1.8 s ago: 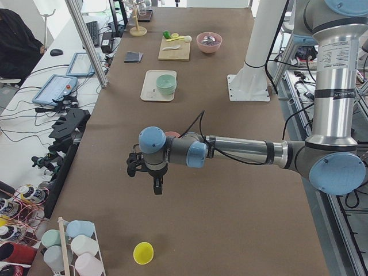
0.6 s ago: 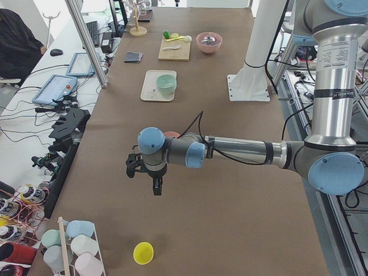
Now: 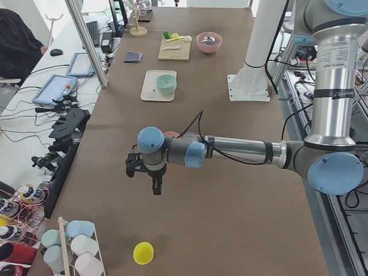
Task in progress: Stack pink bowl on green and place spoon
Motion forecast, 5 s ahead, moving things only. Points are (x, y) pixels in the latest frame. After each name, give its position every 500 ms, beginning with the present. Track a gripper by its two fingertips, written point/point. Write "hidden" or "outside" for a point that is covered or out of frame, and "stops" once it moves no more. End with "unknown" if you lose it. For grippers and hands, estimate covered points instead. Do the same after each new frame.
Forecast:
robot's left gripper: (159, 191)/(160, 171) (158, 191)/(159, 171) (158, 191)/(159, 171) (158, 191)/(159, 171) (158, 191)/(159, 171) (158, 190)/(159, 171) (158, 189)/(159, 170) (150, 180)/(153, 160) (145, 165)/(150, 148) (147, 153)/(152, 138) (156, 157)/(159, 142)

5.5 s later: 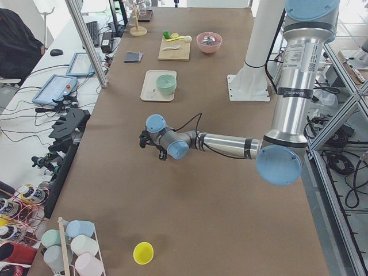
small pink bowl: hidden hidden hidden hidden hidden (149, 96) (149, 92) (149, 84) (149, 82) hidden hidden
robot's left gripper: (165, 159)/(167, 146) (167, 155)/(167, 152) (168, 150)/(168, 149) (163, 135)/(163, 134) (156, 119)/(156, 119) (152, 110)/(152, 110) (153, 100)/(153, 100) (154, 91)/(153, 90) stops
robot's right gripper: (176, 7)/(178, 3) (176, 7)/(178, 3) (176, 7)/(177, 3) (175, 7)/(176, 4) (174, 10)/(174, 6) (173, 12)/(173, 8) (169, 23)/(169, 19) (171, 40)/(170, 35) (171, 48)/(170, 42) (170, 50)/(169, 45) (169, 51)/(168, 46)

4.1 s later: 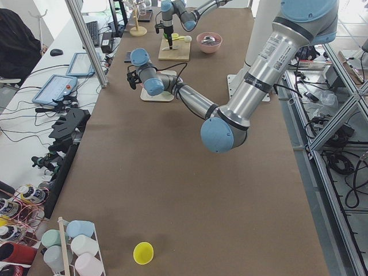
small pink bowl: (149, 82) hidden hidden hidden hidden (159, 77) (162, 78) (165, 79) stops
white spoon: (172, 48) (172, 48) (172, 48) (172, 48) (170, 47) (168, 46) (167, 46) stops
robot's left gripper: (154, 89)/(154, 89) (155, 90)/(154, 89) (155, 90)/(155, 89) (155, 90)/(155, 90) (156, 89)/(156, 88) (162, 85)/(162, 84) (167, 85)/(167, 84) (168, 84)/(168, 83) (167, 84)/(166, 83) (166, 85)/(166, 84) (166, 87)/(165, 83)
robot's right gripper: (170, 49)/(169, 43) (170, 51)/(168, 46) (169, 51)/(168, 47) (169, 49)/(169, 48) (166, 48)/(166, 47) (164, 47)/(164, 46) (162, 47)/(162, 46) stops

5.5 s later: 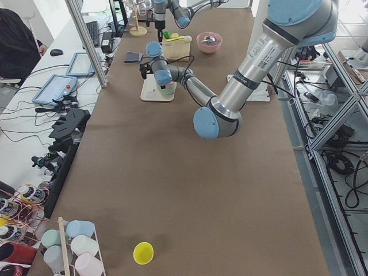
white spoon: (164, 44) (165, 52) (165, 59) (165, 66) (163, 73) (162, 79) stops
robot's left gripper: (163, 88)/(161, 75) (153, 94)/(151, 80) (143, 113)/(143, 98) (145, 122)/(145, 106) (145, 123)/(146, 108) (145, 124)/(146, 108) (138, 128)/(140, 112) (133, 152)/(138, 136) (142, 178)/(147, 160) (147, 190)/(152, 171) (152, 199)/(156, 179)
robot's right gripper: (160, 46)/(160, 45) (160, 41)/(160, 41) (162, 55)/(163, 54) (158, 71)/(158, 70) (156, 73)/(157, 72) (156, 72)/(158, 70) (155, 65)/(158, 62) (158, 44)/(158, 38) (167, 21)/(166, 16) (172, 6)/(173, 3) (176, 5)/(176, 1)

